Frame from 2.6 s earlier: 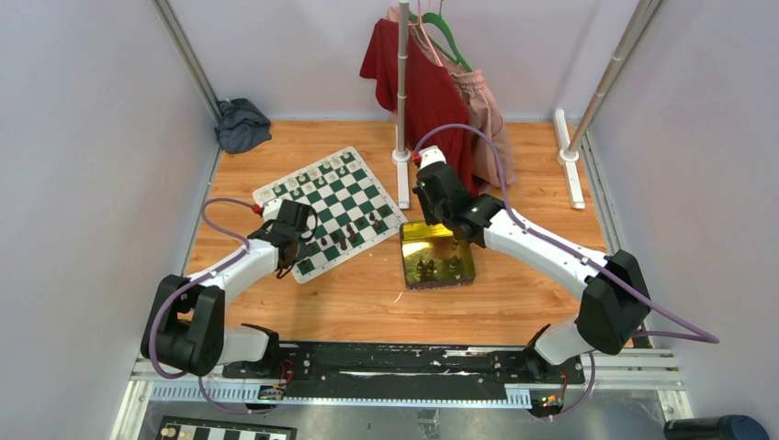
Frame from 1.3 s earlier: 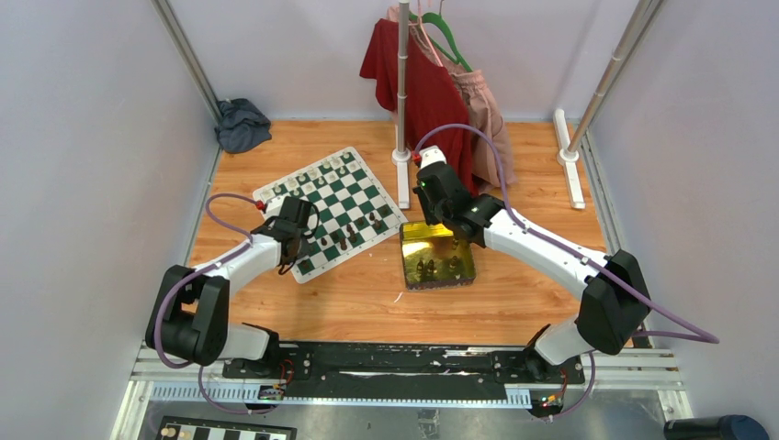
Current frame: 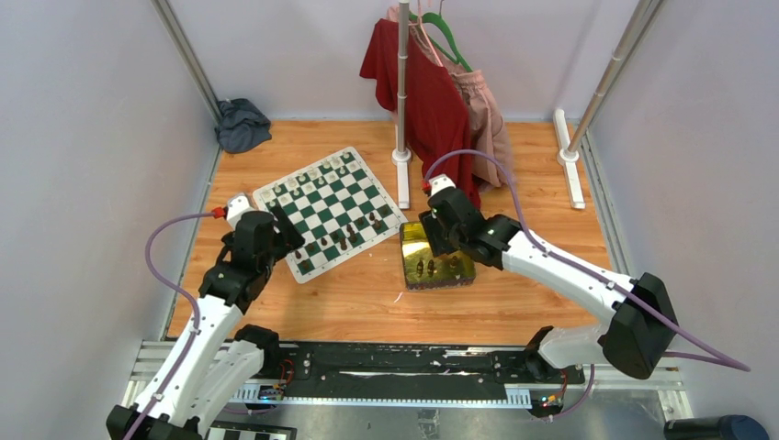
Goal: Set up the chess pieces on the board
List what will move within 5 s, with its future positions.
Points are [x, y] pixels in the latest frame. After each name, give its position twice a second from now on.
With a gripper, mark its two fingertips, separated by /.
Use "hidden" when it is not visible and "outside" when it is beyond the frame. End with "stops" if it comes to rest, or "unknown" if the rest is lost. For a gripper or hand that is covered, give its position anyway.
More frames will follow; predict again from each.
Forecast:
robot's right gripper: [432, 242]/[447, 235] [429, 262]/[442, 256] [427, 267]/[440, 261] [426, 268]/[438, 262] [427, 264]/[436, 260] stops

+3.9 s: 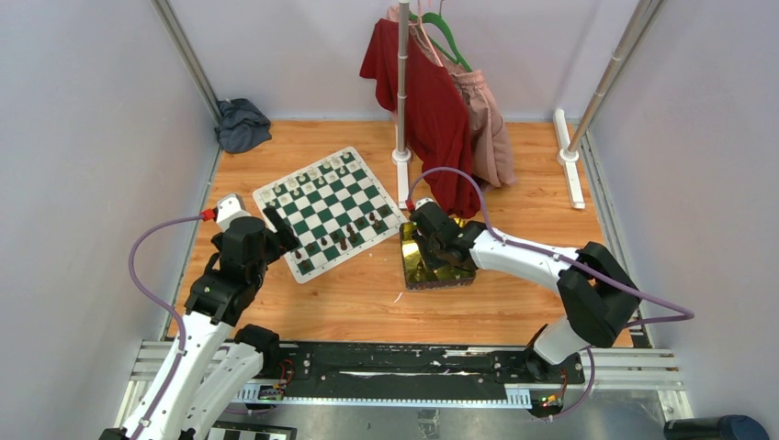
robot's right gripper: [427, 261]/[432, 258] [429, 262]/[434, 259] [431, 261]/[434, 260] [434, 260]/[436, 259] [436, 262]/[438, 261] [436, 260]/[439, 259] [435, 246]/[437, 245] [432, 229]/[434, 227] [412, 203]/[414, 202] [393, 201]/[395, 200] [386, 206]/[388, 204]

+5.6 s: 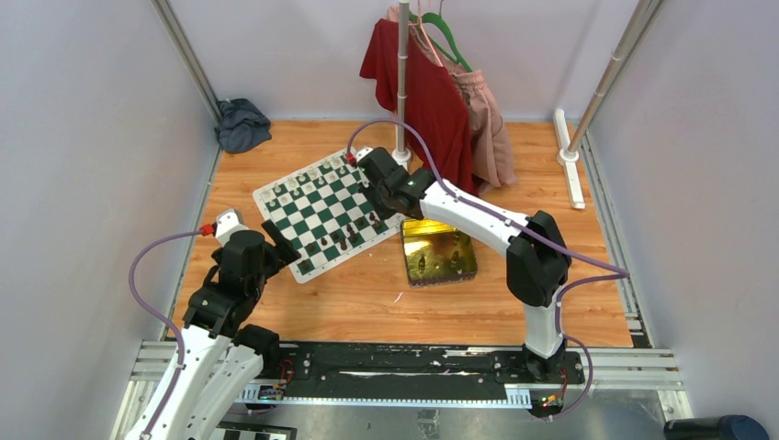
robot's right gripper: [379, 211]/[381, 210] [366, 224]/[368, 223] [365, 230]/[367, 228] [364, 232]/[366, 230] [366, 229]/[368, 227] [365, 227]/[367, 225] [366, 228]/[367, 227] [364, 230]/[369, 226] [362, 229]/[369, 223] [362, 220]/[371, 212] [391, 215]/[407, 204]

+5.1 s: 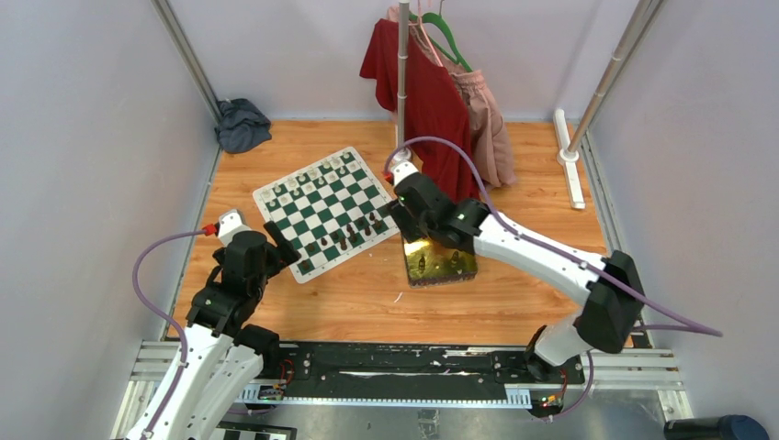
robot's right gripper: [407, 226]/[424, 213] [426, 253]/[444, 244] [416, 258]/[435, 253] [417, 261]/[434, 258] [419, 256]/[433, 255] [417, 258]/[429, 256] [421, 259]/[424, 259] [422, 258]/[424, 258] [425, 254]/[427, 254] [419, 236]/[421, 235] [369, 216]/[371, 215]

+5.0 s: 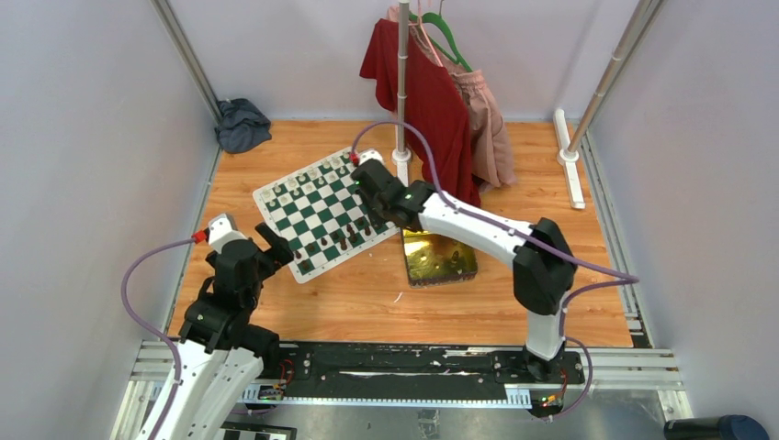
robot's right gripper: [374, 213]/[375, 213] [331, 238]/[333, 237] [315, 251]/[317, 250] [316, 255]/[317, 254] [315, 257]/[317, 256] [315, 259]/[316, 257] [314, 260]/[318, 256] [313, 261]/[318, 256] [312, 261]/[319, 255] stops

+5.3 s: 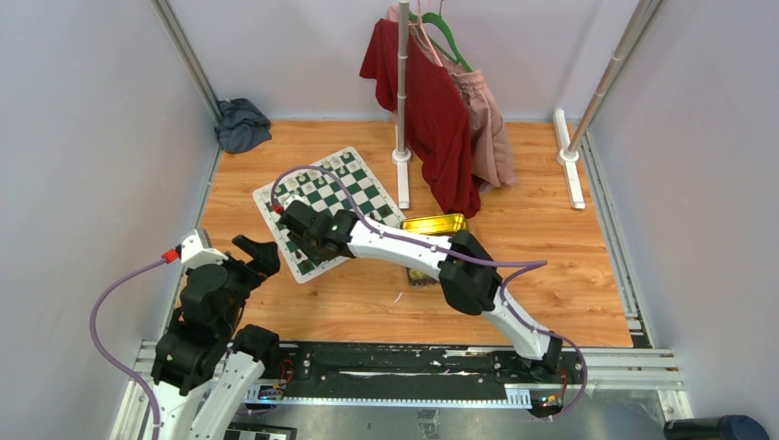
robot's right gripper: [316, 255]/[324, 248] [330, 245]/[338, 237] [389, 227]/[399, 221] [438, 233]/[449, 230] [446, 229]/[455, 229] [450, 229]/[461, 228] [450, 230]/[463, 230] [453, 231]/[464, 231] [455, 231]/[463, 232] [457, 232]/[460, 232] [453, 231]/[456, 231]

